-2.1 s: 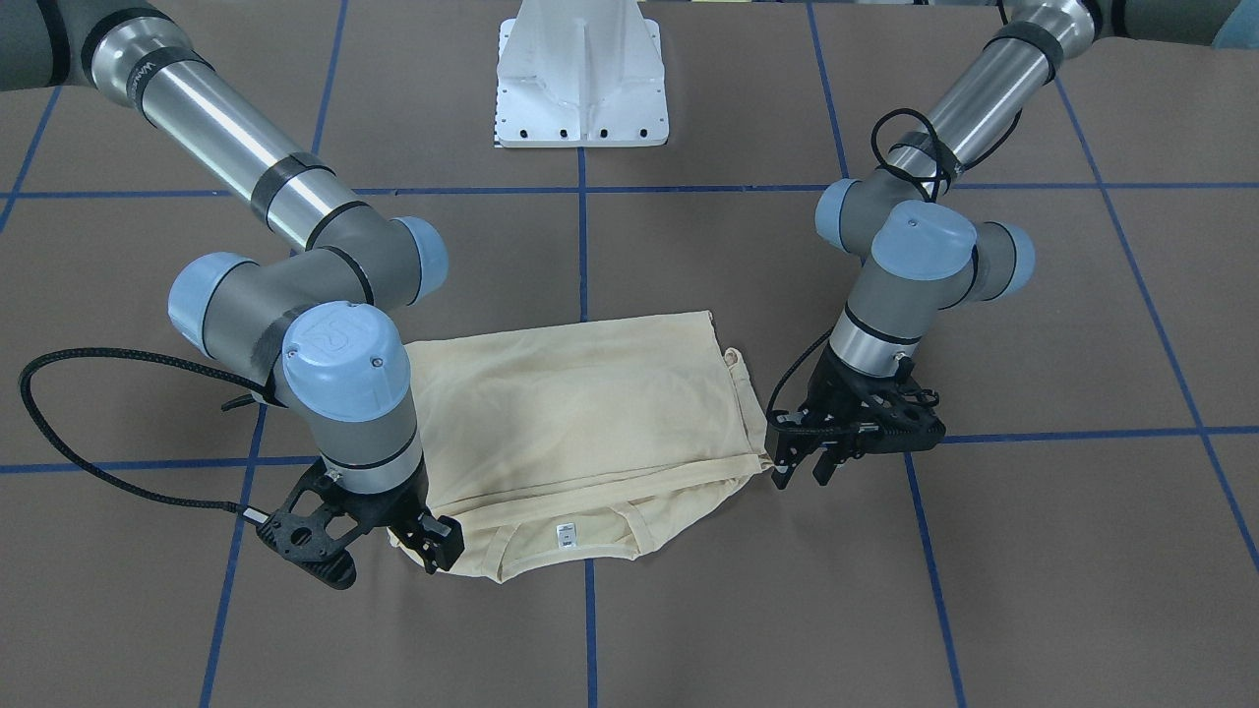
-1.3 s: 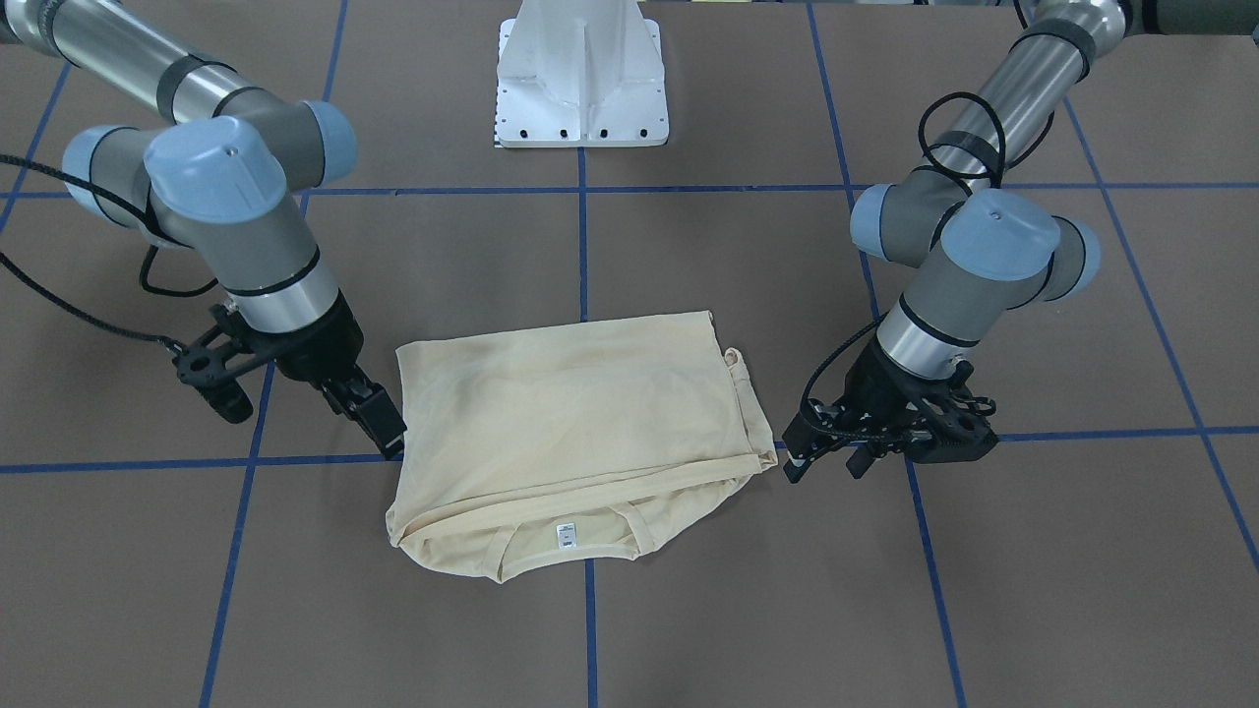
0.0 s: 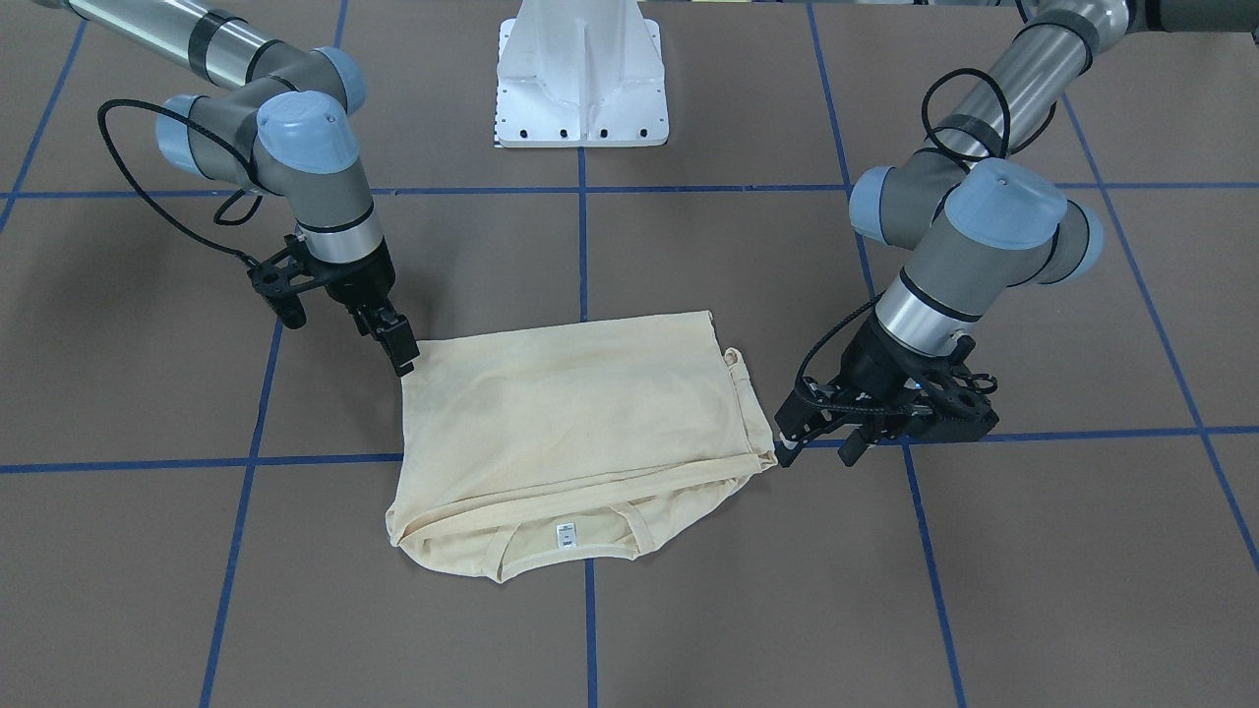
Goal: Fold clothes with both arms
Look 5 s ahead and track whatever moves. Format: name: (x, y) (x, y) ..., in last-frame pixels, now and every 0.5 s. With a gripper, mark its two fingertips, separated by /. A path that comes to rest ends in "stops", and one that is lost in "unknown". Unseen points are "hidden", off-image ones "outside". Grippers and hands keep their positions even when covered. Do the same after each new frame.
cream T-shirt: (570, 439) (570, 439) (570, 439) (569, 436) (556, 423) (536, 396) (512, 366) (489, 335) (480, 319) stops
robot's left gripper: (841, 462)/(782, 462) (841, 461)/(781, 461) (841, 460)/(782, 460) (841, 459)/(782, 458) (840, 458)/(780, 457) (837, 457)/(778, 456) (828, 450)/(770, 449) (824, 444)/(765, 441) (811, 429)/(753, 426) (746, 347)/(695, 344) (687, 281)/(638, 285)
robot's right gripper: (404, 374)/(371, 336) (411, 373)/(381, 339) (404, 361)/(398, 353) (408, 349)/(407, 348) (392, 322)/(391, 321) (372, 302)/(371, 301) (367, 254)/(366, 253) (387, 183)/(386, 182) (404, 138)/(397, 132) (380, 169)/(342, 136) (321, 337)/(273, 305)

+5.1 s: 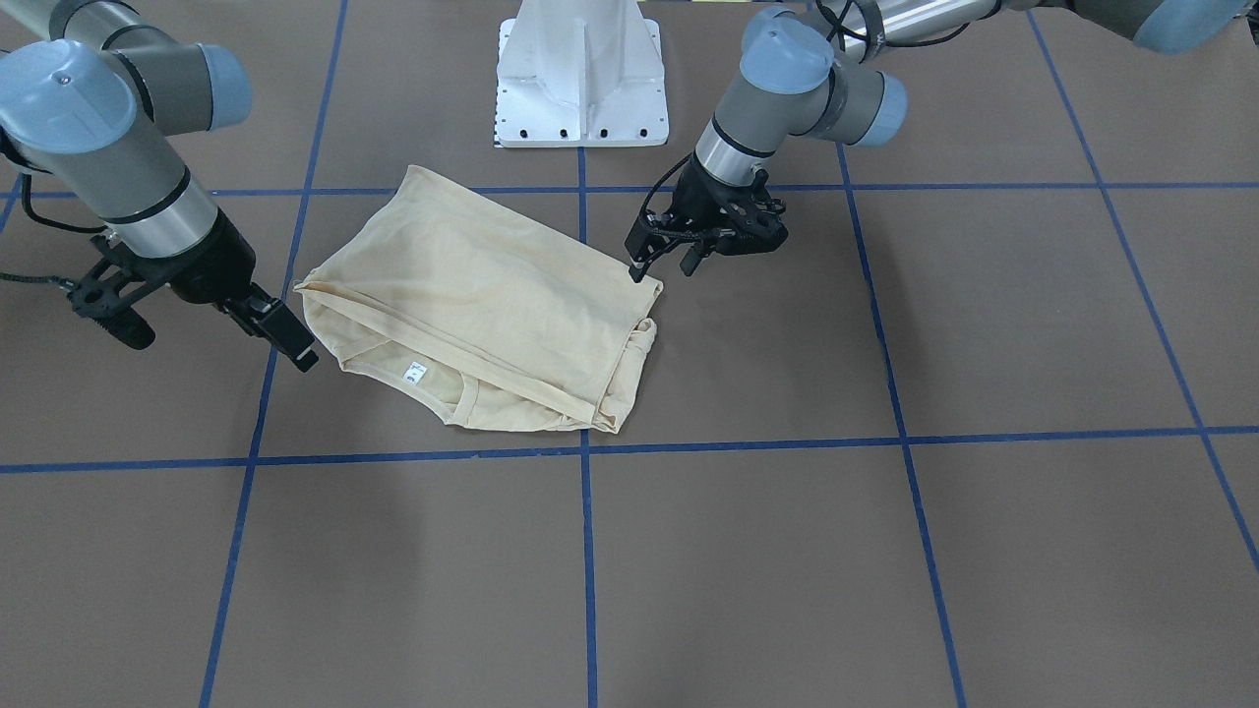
cream T-shirt: (480, 317) (480, 317) (480, 317) (480, 317) (480, 317) (480, 317) (493, 320) (516, 325) (541, 336) (571, 361) (600, 386)
robot's left gripper: (683, 275)/(635, 280) (683, 273)/(639, 279) (674, 272)/(637, 278) (673, 274)/(638, 279) (671, 276)/(640, 281) (666, 278)/(643, 282) (653, 280)/(653, 280) (666, 293)/(666, 294) (736, 384)/(735, 384) (748, 504)/(747, 504) (765, 538)/(729, 540)
robot's right gripper: (311, 363)/(262, 330) (300, 397)/(250, 362) (297, 402)/(247, 366) (297, 405)/(247, 369) (296, 409)/(246, 372) (297, 410)/(247, 374) (296, 412)/(247, 375) (296, 413)/(246, 376) (297, 414)/(248, 377) (331, 409)/(279, 374) (430, 381)/(376, 354)

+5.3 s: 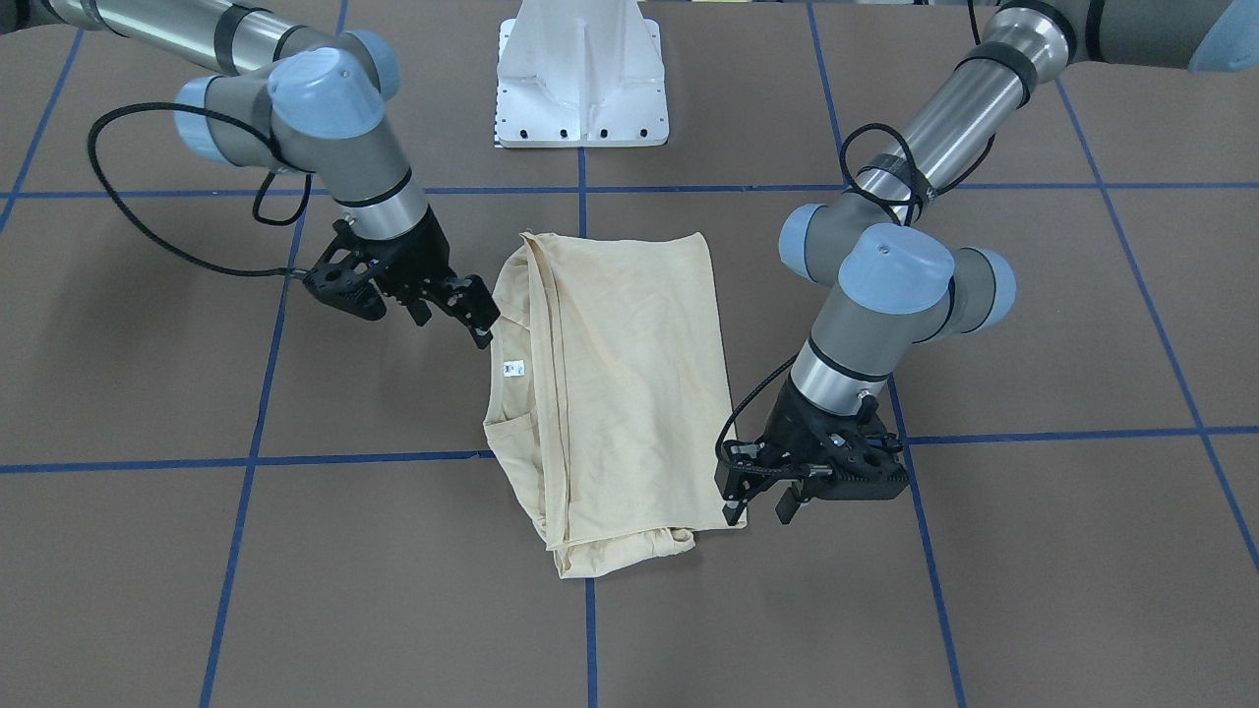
robot's left gripper: (778, 520)/(728, 520) (790, 499)/(741, 498) (789, 498)/(741, 497) (788, 498)/(739, 497) (787, 497)/(739, 496) (785, 491)/(736, 490) (798, 418)/(753, 416) (738, 271)/(704, 277) (701, 219)/(673, 229) stops
robot's right gripper: (485, 344)/(429, 323) (545, 284)/(494, 265) (554, 264)/(510, 244) (554, 257)/(515, 240) (543, 256)/(528, 249) (537, 254)/(536, 253) (532, 245)/(531, 244) (528, 237)/(527, 237) stops

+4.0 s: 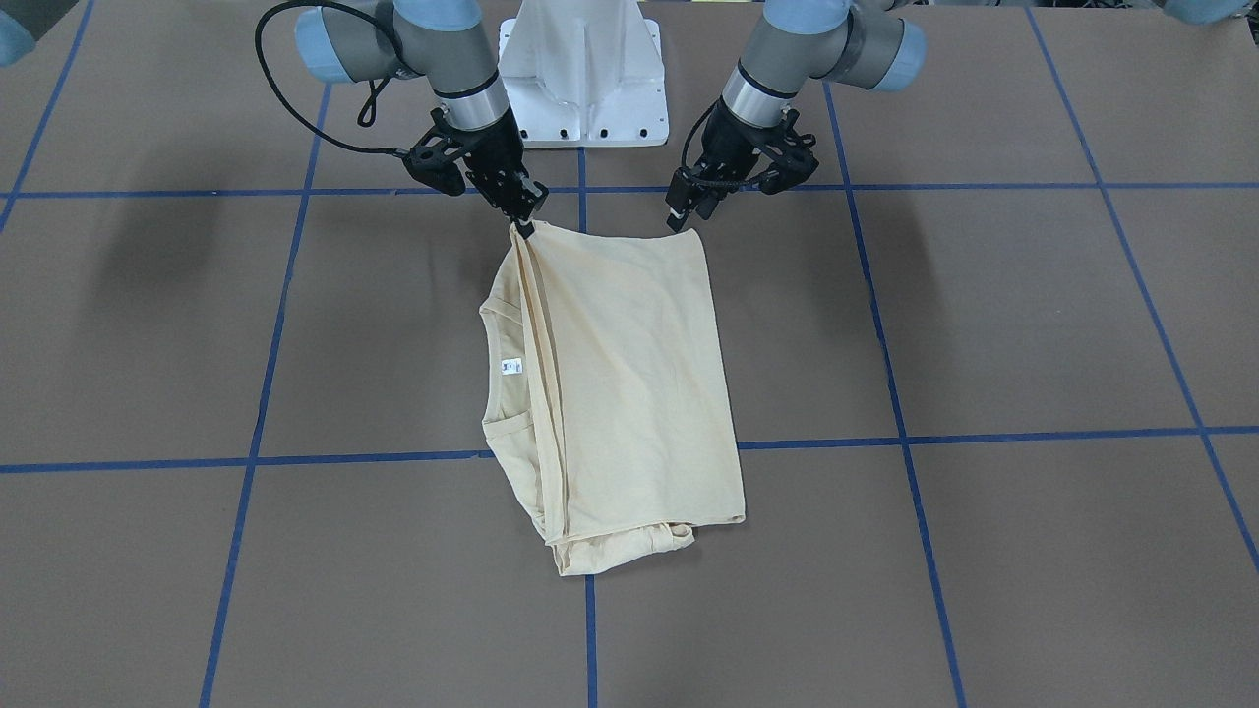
cream T-shirt: (612, 395) (612, 395) (612, 394) (612, 393) (612, 393) (602, 362) (601, 351) (605, 354) (613, 369) (621, 385) (622, 395)
robot's left gripper: (701, 219)/(673, 230) (700, 220)/(674, 231) (699, 222)/(676, 233) (697, 226)/(677, 235) (686, 229)/(683, 231) (680, 202)/(680, 202) (673, 133)/(672, 133) (689, 197)/(689, 197) (736, 340)/(735, 340) (752, 418)/(752, 418) (761, 446)/(761, 447)
robot's right gripper: (528, 237)/(527, 236) (525, 237)/(524, 236) (525, 236)/(524, 236) (525, 236)/(524, 236) (525, 236)/(524, 236) (514, 223)/(513, 223) (503, 185)/(502, 184) (505, 258)/(504, 257) (516, 382)/(515, 381) (537, 436)/(536, 435) (535, 486)/(531, 482)

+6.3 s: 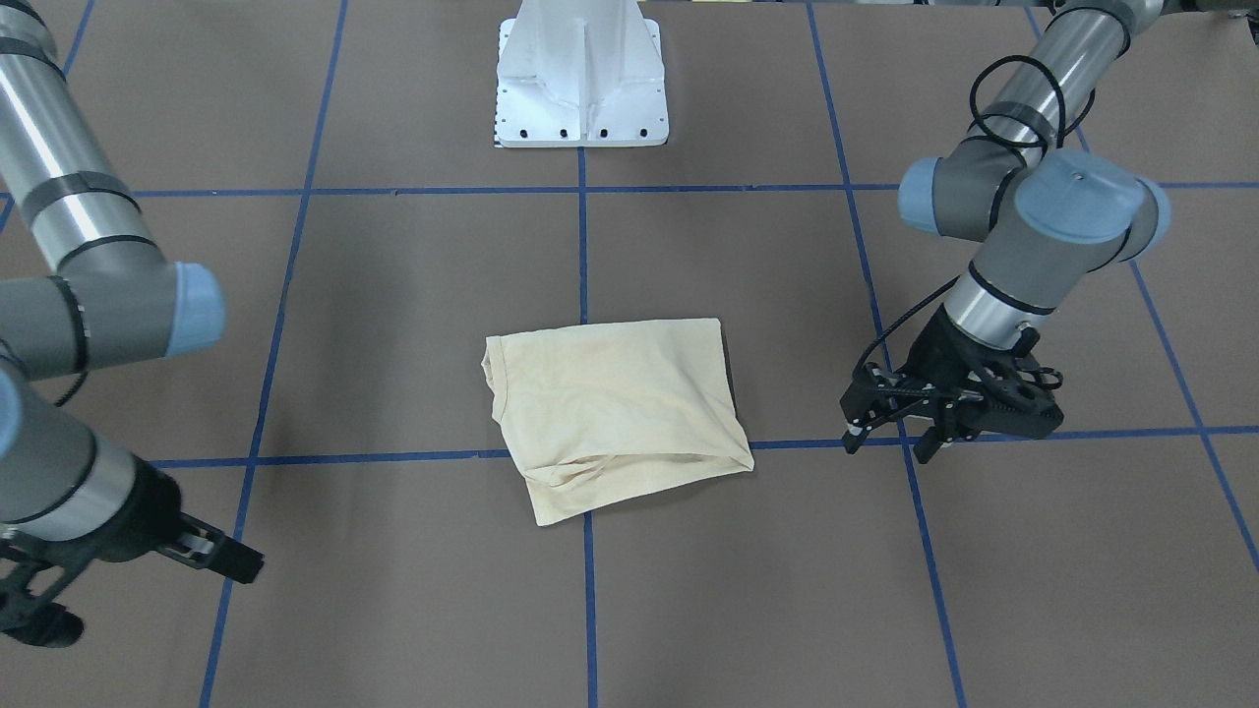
robot's left gripper: (910, 460)/(844, 451) (1077, 386)/(992, 359) outside/(1186, 309) outside outside/(1251, 267) outside/(1228, 226) outside/(1223, 216) outside/(1217, 192) outside/(1214, 193) outside/(1213, 197) outside/(1207, 199)
robot's right gripper: (265, 573)/(194, 541) outside outside outside outside outside outside outside outside stops

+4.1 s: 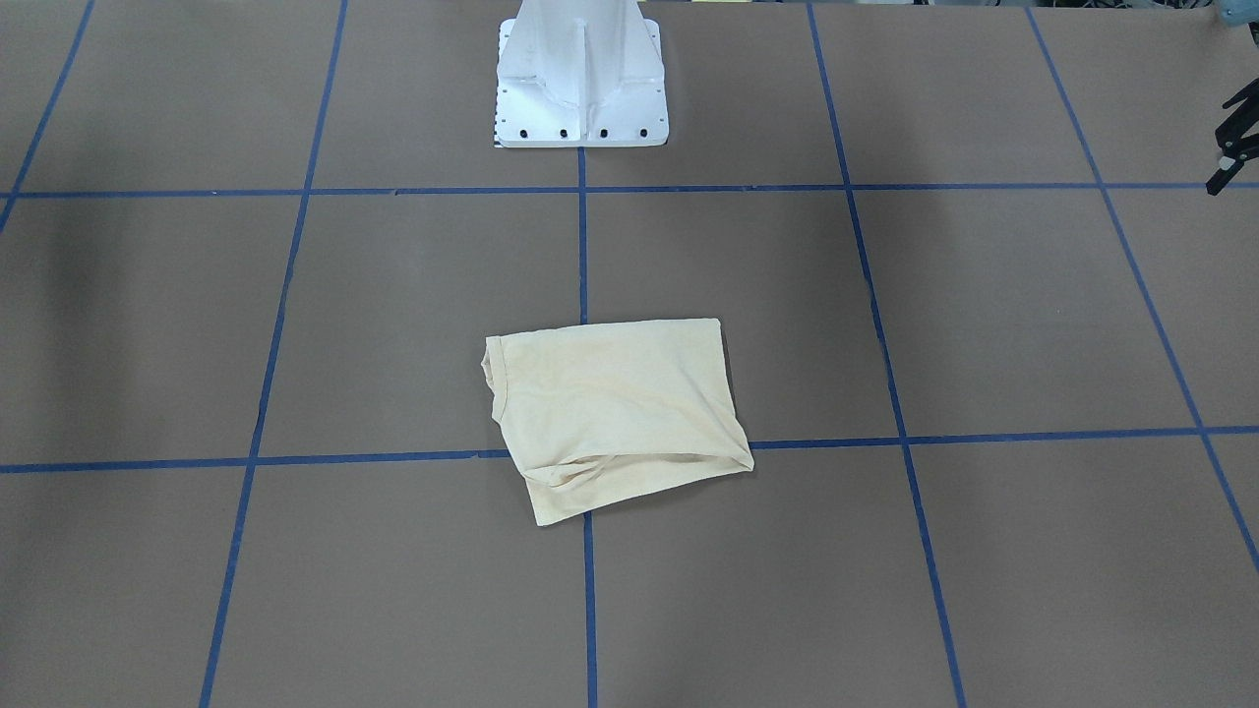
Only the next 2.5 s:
robot's left gripper: outside/(1214, 194) outside/(1212, 198) outside/(1206, 200) outside/(1208, 206) outside/(1213, 224) outside/(1219, 228)

